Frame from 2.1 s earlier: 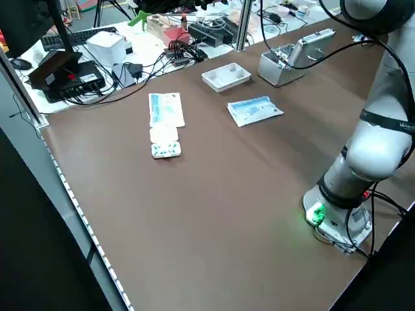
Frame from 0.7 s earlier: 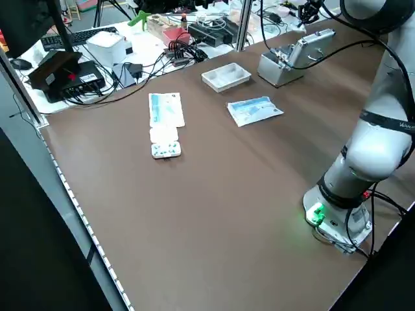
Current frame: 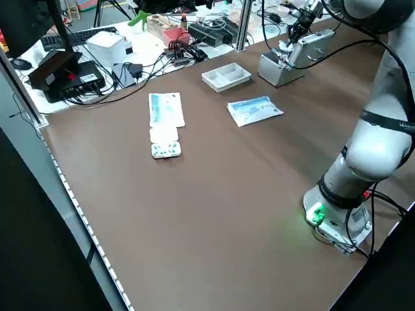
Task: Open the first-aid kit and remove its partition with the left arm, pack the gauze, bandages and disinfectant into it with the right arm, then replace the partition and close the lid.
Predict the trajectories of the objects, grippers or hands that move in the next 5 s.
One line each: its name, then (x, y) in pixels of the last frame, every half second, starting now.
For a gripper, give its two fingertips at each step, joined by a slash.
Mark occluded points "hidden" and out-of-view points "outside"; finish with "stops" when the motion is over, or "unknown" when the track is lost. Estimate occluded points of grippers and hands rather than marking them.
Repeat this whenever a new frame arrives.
white plastic partition tray: (226, 77) (226, 77) (226, 77) (226, 77) (226, 77) (226, 77) (226, 77) (226, 74) (225, 70) (225, 64) (235, 43)
left gripper: (209, 8)/(229, 3) (206, 18)/(225, 12) (208, 33)/(226, 27) (212, 52)/(229, 45) (217, 70)/(232, 63) (220, 78)/(231, 72) (222, 81)/(229, 77) (223, 79)/(228, 75) (223, 74)/(227, 71) (224, 68)/(227, 66) (237, 47)/(240, 45)

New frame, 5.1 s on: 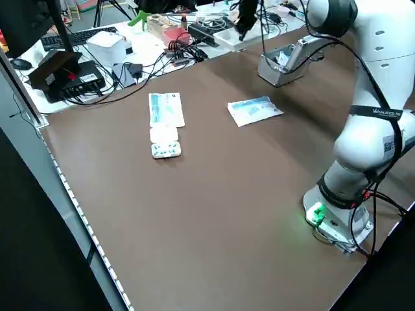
white plastic partition tray: (237, 37) (250, 36) (263, 34) (276, 33) (279, 38) (282, 42) (285, 46) (286, 47) (286, 49) stops
left gripper: (241, 41)/(243, 39) (253, 39)/(255, 38) (265, 38)/(267, 36) (276, 37)/(279, 35) (280, 41)/(282, 39) (283, 44)/(285, 43) (285, 48)/(288, 46) (286, 49)/(288, 48) (286, 51)/(289, 49) stops

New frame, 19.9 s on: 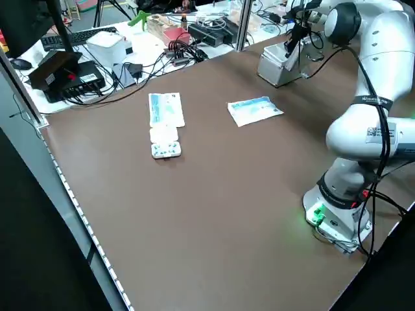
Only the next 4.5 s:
left gripper: (286, 58)/(289, 56) (286, 58)/(289, 57) (286, 59)/(289, 57) (286, 59)/(289, 57) (286, 60)/(289, 58) (286, 61)/(289, 59) (286, 59)/(291, 56) (286, 56)/(292, 52) (286, 53)/(294, 48) (285, 46)/(296, 40)

